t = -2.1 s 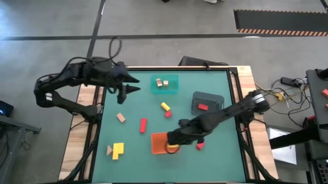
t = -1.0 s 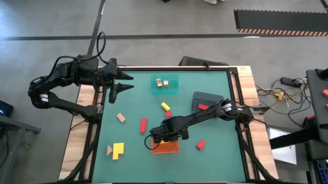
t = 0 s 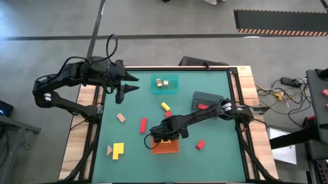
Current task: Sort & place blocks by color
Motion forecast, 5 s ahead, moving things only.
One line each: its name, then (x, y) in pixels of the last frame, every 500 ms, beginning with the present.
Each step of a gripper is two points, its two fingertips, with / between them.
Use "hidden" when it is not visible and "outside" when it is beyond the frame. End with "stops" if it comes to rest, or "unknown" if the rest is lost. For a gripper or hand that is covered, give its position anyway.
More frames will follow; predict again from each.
plain wooden block: (121, 118) (121, 118) (121, 118) (121, 118) (121, 118) (121, 118) (121, 118) (121, 118) (122, 118) (125, 116) (133, 110)
robot's left gripper: (139, 81)/(139, 87) (139, 81)/(140, 88) (140, 95)/(143, 98) (132, 109)/(137, 110) (120, 116)/(125, 116) (117, 117)/(122, 116) (117, 117)/(122, 116) (117, 117)/(124, 116) (118, 117)/(126, 116) (124, 116)/(127, 116) (138, 107)/(141, 108)
robot's right gripper: (167, 139)/(170, 138) (170, 136)/(174, 135) (183, 118)/(187, 115) (190, 108)/(193, 106) (194, 104)/(197, 101) stops

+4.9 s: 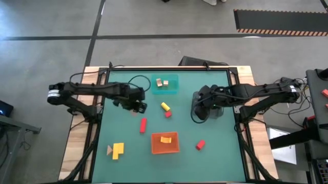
plain wooden block: (133, 110) hidden hidden hidden (163, 86) stops
robot's left gripper: (135, 109)/(138, 110) (150, 93)/(152, 96) (160, 84)/(160, 88) (165, 78)/(165, 82) (165, 81)/(165, 84) (164, 81)/(164, 86) (163, 78)/(165, 83) (164, 76)/(166, 82) (164, 81)/(166, 86) (160, 91)/(162, 96) (149, 88)/(150, 94)
robot's right gripper: (195, 104)/(197, 101) (195, 100)/(197, 98) (197, 94)/(200, 92) (200, 90)/(203, 88) (199, 90)/(201, 88) (198, 90)/(201, 89) (197, 95)/(200, 95) (202, 122)/(203, 119) (210, 136)/(209, 132) (207, 141)/(206, 137) (202, 147)/(199, 141)

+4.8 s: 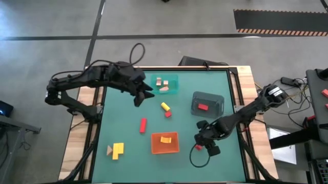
short red block: (200, 145) (200, 145) (200, 145) (199, 145) (199, 145) (200, 139) (200, 116) (200, 101) (201, 100) (202, 99) (203, 100)
robot's left gripper: (152, 90)/(154, 96) (146, 87)/(147, 92) (147, 88)/(149, 93) (149, 88)/(150, 93) (150, 88)/(151, 94) (151, 87)/(152, 92) (153, 83)/(154, 89) (153, 82)/(154, 89) stops
robot's right gripper: (203, 146)/(201, 141) (201, 149)/(197, 141) (202, 150)/(199, 143) (200, 150)/(197, 144) (199, 150)/(197, 146) (201, 143)/(200, 140) (199, 119)/(200, 116) (202, 103)/(203, 100) stops

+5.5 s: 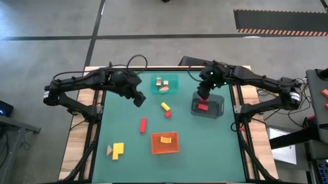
yellow rectangular block: (121, 148) (121, 148) (121, 148) (121, 148) (121, 149) (124, 150) (124, 150) (124, 150) (124, 151) (128, 140) (139, 117)
robot's left gripper: (141, 95)/(145, 98) (126, 125)/(131, 128) (116, 142)/(122, 145) (117, 147)/(122, 150) (120, 149)/(125, 152) (121, 149)/(127, 152) (122, 148)/(127, 150) (122, 146)/(127, 149) (124, 147)/(127, 149) (129, 140)/(132, 141) (143, 113)/(145, 115)
robot's right gripper: (197, 87)/(198, 85) (194, 82)/(195, 80) (193, 80)/(194, 79) (193, 80)/(194, 79) (193, 80)/(194, 79) (193, 80)/(194, 79) (193, 80)/(194, 79) (193, 80)/(194, 79) (193, 80)/(194, 79) (195, 81)/(196, 80) (183, 92)/(184, 91)

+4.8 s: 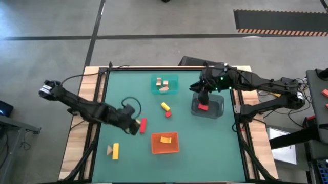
yellow rectangular block: (133, 126) (148, 105) (157, 97) (161, 99) (165, 101) (169, 102) (173, 107) (174, 121) (169, 134) (166, 141) (164, 145)
robot's left gripper: (137, 122)/(139, 125) (154, 98)/(155, 101) (158, 93)/(158, 97) (163, 95)/(163, 99) (163, 95)/(164, 98) (163, 94)/(164, 100) (153, 91)/(153, 97) (145, 87)/(145, 93) (141, 85)/(140, 91) stops
robot's right gripper: (189, 88)/(190, 87) (175, 97)/(175, 95) (168, 100)/(168, 96) (164, 102)/(164, 96) (162, 103)/(162, 98) (164, 103)/(164, 100) (174, 111)/(174, 108) (173, 127)/(174, 124) (174, 136)/(176, 132) (170, 142)/(170, 138) (168, 149)/(168, 145)

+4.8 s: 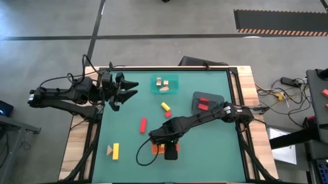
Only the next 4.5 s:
long red block: (143, 125) (143, 125) (143, 125) (143, 125) (143, 125) (143, 125) (143, 125) (143, 125) (142, 126) (147, 120)
robot's left gripper: (139, 84)/(138, 90) (139, 84)/(138, 90) (139, 84)/(138, 90) (140, 88)/(140, 94) (140, 105)/(143, 109) (140, 121)/(144, 123) (139, 123)/(144, 125) (140, 122)/(145, 124) (140, 122)/(144, 124) (145, 119)/(148, 120)
robot's right gripper: (168, 148)/(168, 144) (168, 149)/(167, 145) (167, 150)/(167, 145) (168, 146)/(168, 141) (166, 129)/(166, 124) (167, 112)/(168, 107) (171, 100)/(172, 95) (175, 98)/(176, 93) (178, 99)/(178, 93) (181, 102)/(181, 97)

